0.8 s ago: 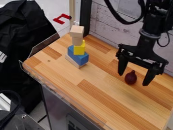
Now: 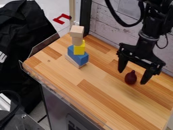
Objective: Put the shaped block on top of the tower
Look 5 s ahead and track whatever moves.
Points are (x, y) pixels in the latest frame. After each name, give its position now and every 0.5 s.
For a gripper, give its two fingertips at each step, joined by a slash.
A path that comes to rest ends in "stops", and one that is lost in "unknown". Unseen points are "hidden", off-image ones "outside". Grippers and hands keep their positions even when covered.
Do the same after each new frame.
dark red onion-shaped block: (131, 78) (131, 78) (131, 78) (131, 78) (130, 78) (130, 78) (129, 78) (131, 62) (132, 40) (108, 26) (92, 19)
black robot gripper: (120, 72)/(142, 84) (121, 71)/(142, 81) (122, 69)/(143, 79) (121, 69)/(141, 78) (119, 71)/(139, 80) (118, 73)/(137, 82) (123, 75)/(137, 81) (124, 60)/(139, 66) (123, 39)/(140, 44) (99, 27)/(117, 30) (83, 20)/(100, 22)

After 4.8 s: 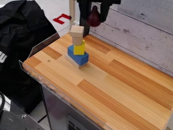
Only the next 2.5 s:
dark red onion-shaped block: (94, 18) (89, 20) (84, 21) (82, 21) (79, 21) (77, 22)
black robot gripper: (85, 19)/(102, 22) (81, 21)/(97, 23) (76, 23)/(92, 25) (74, 23)/(90, 24) (71, 23)/(87, 24) (69, 24)/(85, 25)

